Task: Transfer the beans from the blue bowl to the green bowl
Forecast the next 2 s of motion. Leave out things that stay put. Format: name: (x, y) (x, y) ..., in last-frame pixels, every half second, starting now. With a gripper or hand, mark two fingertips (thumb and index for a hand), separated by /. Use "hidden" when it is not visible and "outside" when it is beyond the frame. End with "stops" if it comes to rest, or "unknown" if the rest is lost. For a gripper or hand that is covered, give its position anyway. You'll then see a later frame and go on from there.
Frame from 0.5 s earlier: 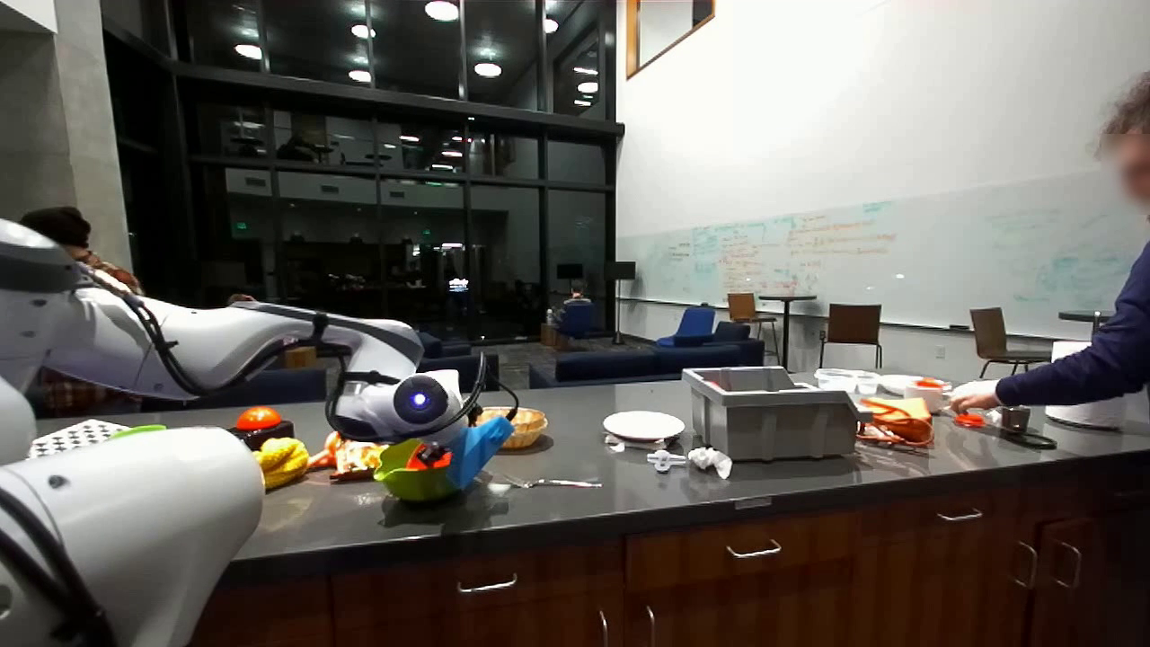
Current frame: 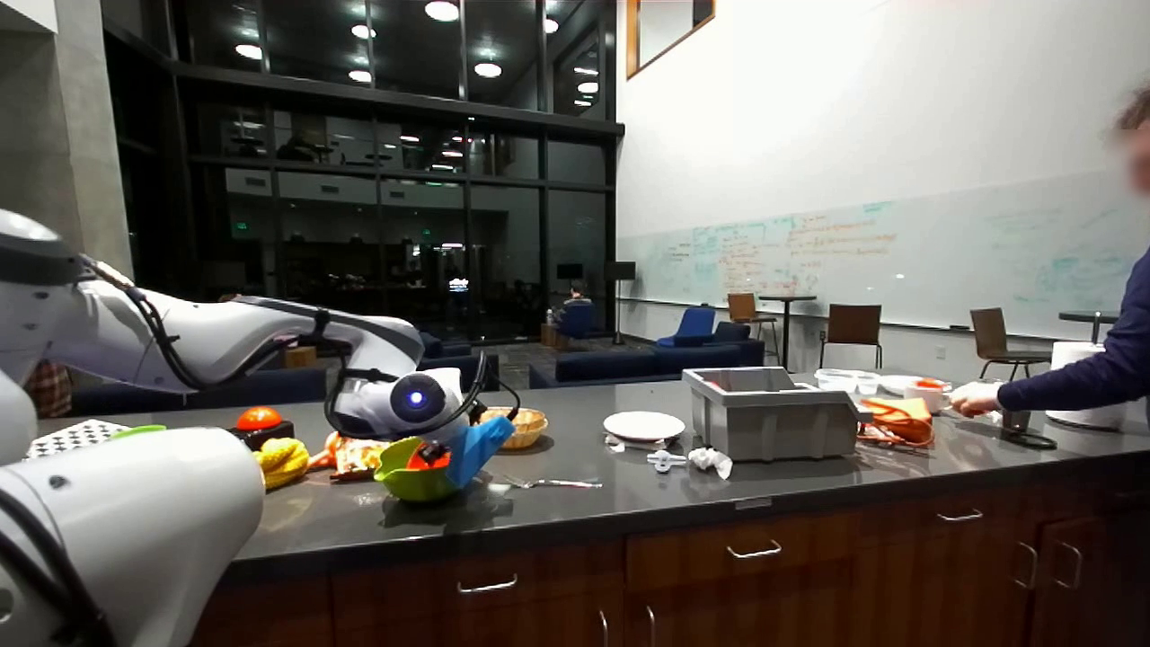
blue bowl: (476, 449) (446, 414) (410, 398) (385, 386) (363, 376)
human hand: (963, 412)/(951, 406) (938, 383)/(927, 376) (922, 375)/(910, 370) (926, 369)/(916, 365) (937, 364)/(929, 360)
gripper: (473, 420)/(443, 452) (457, 386)/(423, 413) (442, 383)/(400, 401) (420, 397)/(370, 398) (390, 396)/(342, 375)

